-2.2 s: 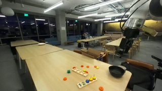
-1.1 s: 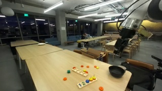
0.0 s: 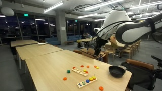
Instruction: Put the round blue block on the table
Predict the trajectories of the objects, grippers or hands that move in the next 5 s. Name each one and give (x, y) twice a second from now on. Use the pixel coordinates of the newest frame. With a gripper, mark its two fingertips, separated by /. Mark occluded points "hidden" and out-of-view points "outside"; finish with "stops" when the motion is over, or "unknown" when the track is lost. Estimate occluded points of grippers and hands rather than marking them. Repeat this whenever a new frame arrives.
gripper: (94, 50)/(94, 56) (91, 56)/(93, 62) (88, 58)/(90, 63) (84, 61)/(85, 65) (85, 65)/(86, 69) (86, 67)/(86, 72) (85, 70)/(85, 75) (86, 72)/(86, 77) (85, 72)/(85, 78) (85, 74)/(86, 80) (86, 76)/(87, 83)

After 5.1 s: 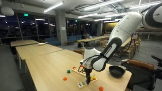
gripper: (87, 77)/(88, 84) (87, 77)/(88, 84) (86, 74)/(87, 81) (86, 74)/(88, 80) (86, 76)/(88, 82) (86, 78)/(88, 84) (86, 79)/(89, 85) (86, 79)/(89, 85) (86, 79)/(88, 85) (86, 80)/(87, 83) (87, 80)/(88, 83)

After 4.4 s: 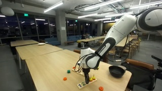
round blue block: (87, 82) (89, 82) (90, 82) (91, 77) (87, 73) (81, 73) (75, 75) (73, 77) (73, 80) (72, 82) (72, 83)
gripper: (86, 80)/(87, 83) (87, 80)/(88, 83) (89, 80)/(90, 83) (90, 76)/(91, 79) (87, 71)/(87, 74) (79, 70)/(79, 73) (74, 73)/(74, 76) (72, 76)/(72, 79) (72, 79)/(72, 82) (72, 81)/(72, 84) (72, 82)/(72, 85)

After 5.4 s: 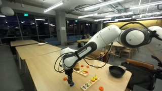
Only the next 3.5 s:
gripper: (72, 83)/(72, 86) (73, 81)/(72, 86) (72, 79)/(72, 85) (79, 69)/(77, 74) (93, 63)/(90, 68) (109, 63)/(105, 67) (114, 63)/(109, 67) (116, 62)/(111, 66)

